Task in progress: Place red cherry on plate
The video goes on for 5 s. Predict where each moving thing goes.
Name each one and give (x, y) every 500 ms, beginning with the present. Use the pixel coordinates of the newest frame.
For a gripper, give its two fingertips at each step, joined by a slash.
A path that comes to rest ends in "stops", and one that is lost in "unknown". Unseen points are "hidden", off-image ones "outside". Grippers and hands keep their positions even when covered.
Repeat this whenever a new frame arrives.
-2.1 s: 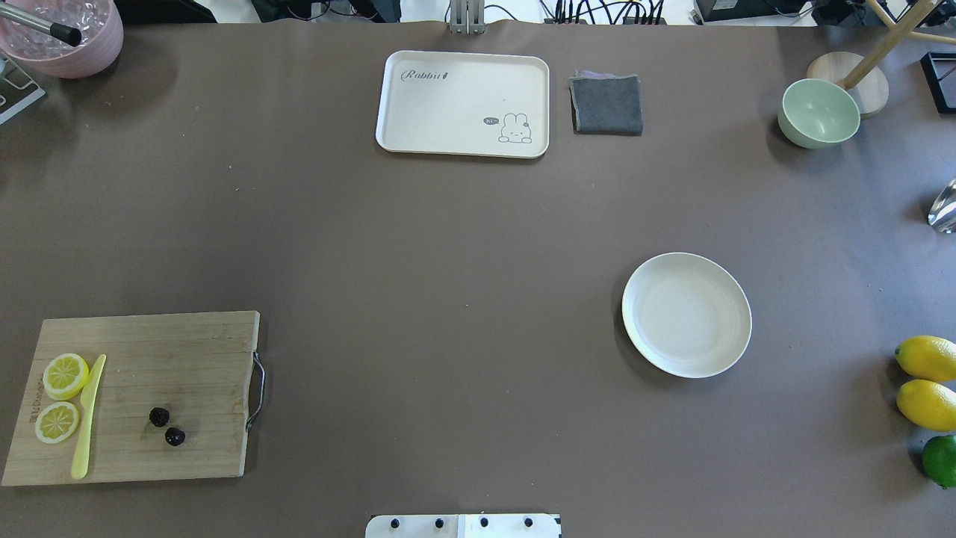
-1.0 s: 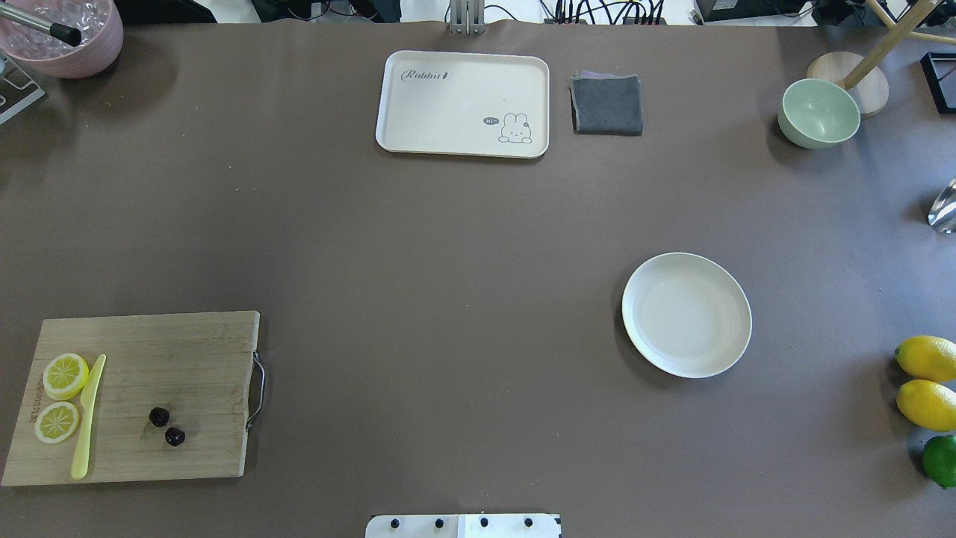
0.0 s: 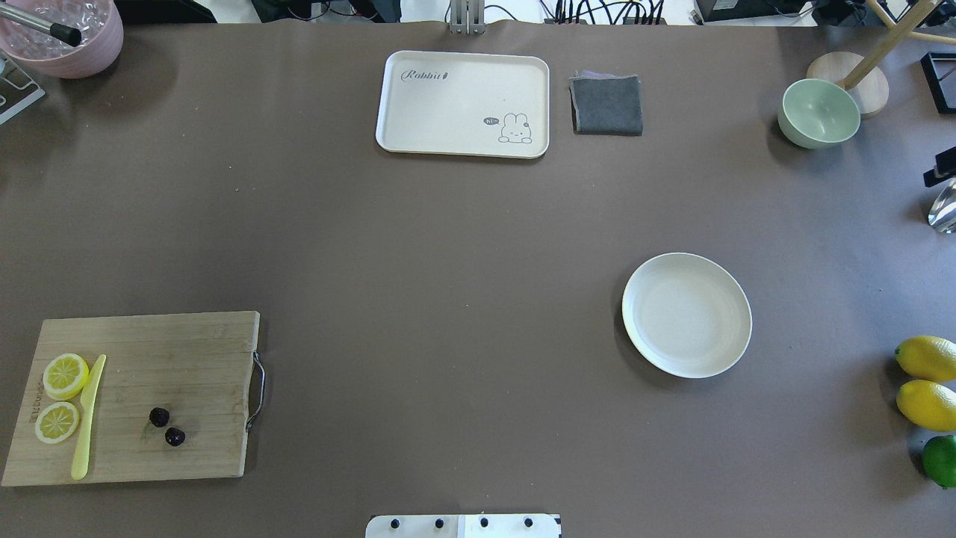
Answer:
round white plate: (687, 315) (687, 315) (686, 315) (684, 315) (683, 315) (683, 313) (655, 297) (599, 280) (550, 274) (502, 268) (470, 265)
robot's left gripper: outside outside outside outside outside outside outside outside/(10, 169) (101, 260)/(162, 234) (140, 336)/(198, 306) (132, 385)/(186, 353)
robot's right gripper: (930, 182)/outside (810, 198)/(865, 205) (728, 255)/(778, 260) (709, 294)/(753, 294) (717, 304)/(745, 304) (726, 308)/(749, 307) (720, 304)/(728, 304) (638, 272)/(641, 272) (553, 269)/(556, 270) (529, 276)/(532, 276) (519, 274)/(531, 278)

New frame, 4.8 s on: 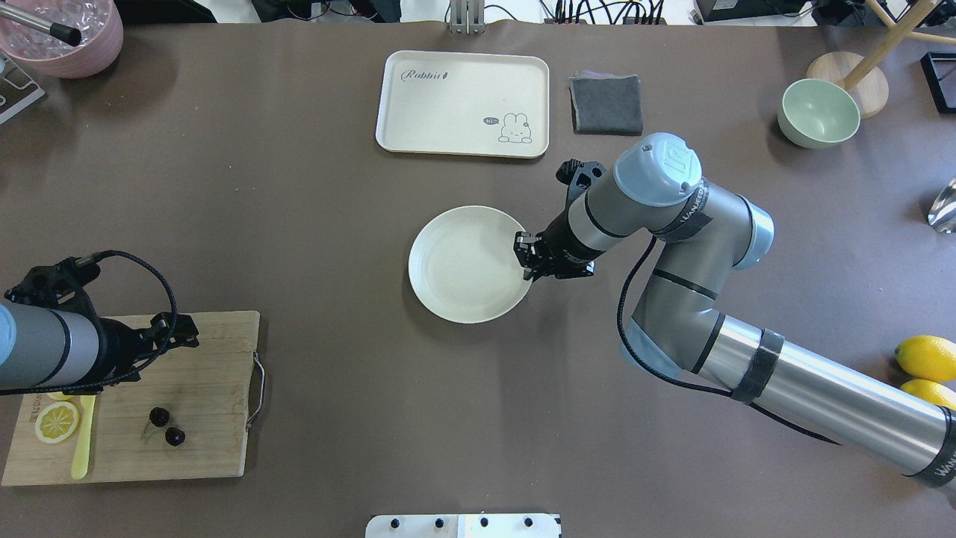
pair of dark red cherries: (166, 426) (166, 426) (166, 426) (168, 426) (172, 427) (175, 427) (237, 390) (345, 314) (430, 250) (460, 249) (459, 250)
robot's left gripper: (137, 371)/(192, 340) (132, 400)/(187, 369) (129, 418)/(182, 389) (140, 423)/(179, 401) (144, 424)/(179, 405) (160, 416)/(169, 411) (207, 387)/(214, 382) (336, 297)/(343, 292) (416, 232)/(422, 227) (445, 237)/(454, 230) (441, 250)/(471, 227)
robot's right gripper: (527, 276)/(530, 277) (505, 269)/(541, 282) (501, 261)/(550, 279) (506, 257)/(555, 275) (510, 252)/(558, 271) (534, 241)/(583, 262) (571, 227)/(620, 252) (641, 244)/(689, 270) (672, 252)/(721, 279) (690, 252)/(738, 280) (698, 244)/(746, 273)

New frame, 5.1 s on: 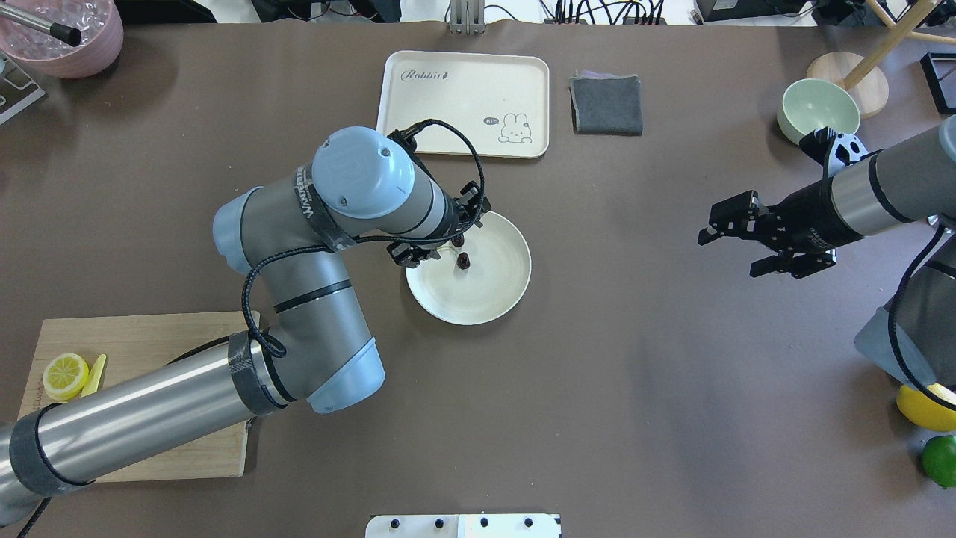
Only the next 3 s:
robot's left gripper: (438, 250)/(472, 224) (345, 207)/(402, 187) (165, 120)/(230, 129) outside/(15, 101) outside outside outside
robot's right gripper: (700, 241)/(748, 270) (746, 220)/(795, 244) (833, 208)/(886, 222) outside outside outside outside

